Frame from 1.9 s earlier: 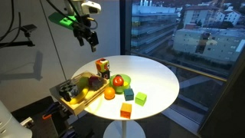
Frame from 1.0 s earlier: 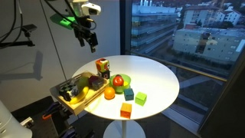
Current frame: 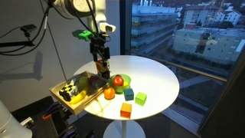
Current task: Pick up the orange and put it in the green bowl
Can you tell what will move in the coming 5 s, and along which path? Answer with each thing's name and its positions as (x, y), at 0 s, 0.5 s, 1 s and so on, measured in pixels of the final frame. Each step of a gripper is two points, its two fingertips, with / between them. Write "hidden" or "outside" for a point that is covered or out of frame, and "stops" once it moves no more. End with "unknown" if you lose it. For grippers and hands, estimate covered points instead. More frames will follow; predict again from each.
orange fruit: (109, 93) (109, 93) (109, 93) (109, 93) (109, 93) (109, 93) (109, 93) (108, 93) (108, 93) (106, 89) (107, 81)
gripper: (104, 66)/(96, 62) (110, 74)/(101, 70) (113, 78)/(103, 74) (113, 79)/(103, 75) (114, 86)/(105, 81) (115, 91)/(104, 86) (116, 91)/(105, 87) (115, 93)/(106, 90) (114, 94)/(105, 90) (112, 90)/(103, 86) (111, 81)/(103, 77)

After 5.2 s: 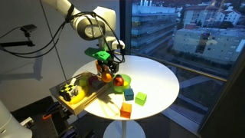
orange fruit: (107, 77) (111, 68) (117, 67) (121, 70) (123, 73) (124, 75) (125, 78) stops
gripper: (112, 77)/(104, 73) (116, 69)/(108, 65) (122, 67)/(114, 63) (126, 70)/(119, 66) (129, 75)/(122, 70) (130, 78)/(123, 73) (127, 80)/(119, 74) (121, 80)/(112, 74) (117, 77)/(109, 71) (109, 75)/(100, 71) (102, 73)/(92, 69)

